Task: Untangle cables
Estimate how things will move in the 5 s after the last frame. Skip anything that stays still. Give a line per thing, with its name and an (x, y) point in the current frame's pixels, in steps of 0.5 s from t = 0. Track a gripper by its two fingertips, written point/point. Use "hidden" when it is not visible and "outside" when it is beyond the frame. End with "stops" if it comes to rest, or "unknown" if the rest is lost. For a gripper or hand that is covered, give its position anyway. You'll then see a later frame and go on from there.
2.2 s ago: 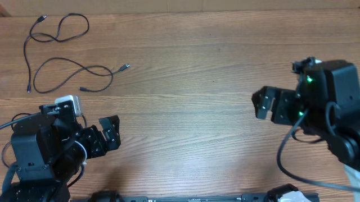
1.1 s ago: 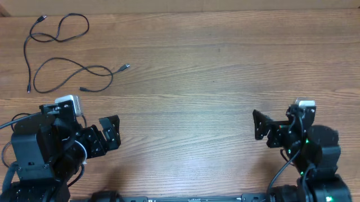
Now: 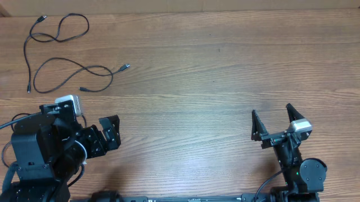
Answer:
robot's left gripper: (83, 126)/(117, 118) (83, 126)/(117, 118) (83, 126)/(117, 118) (83, 126)/(117, 118) (83, 126)/(117, 118) (83, 126)/(117, 118) (83, 126)/(117, 118) (83, 126)/(117, 118) (83, 126)/(117, 118) (85, 134)/(118, 125) (88, 127)/(120, 119)
robot's right gripper: (255, 112)/(286, 105) (254, 113)/(285, 106) (250, 117)/(279, 110) (250, 117)/(279, 110) (253, 115)/(283, 111) stops

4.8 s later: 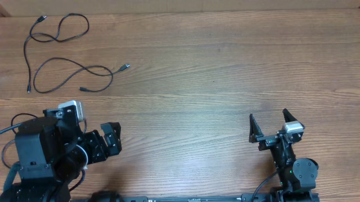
robot's left gripper: (85, 134)/(118, 125) (101, 115)/(133, 116) (111, 112)/(140, 116) (113, 117)/(141, 122) (108, 119)/(138, 123) (97, 118)/(128, 119) (92, 115)/(123, 115) (87, 120)/(118, 116) stops

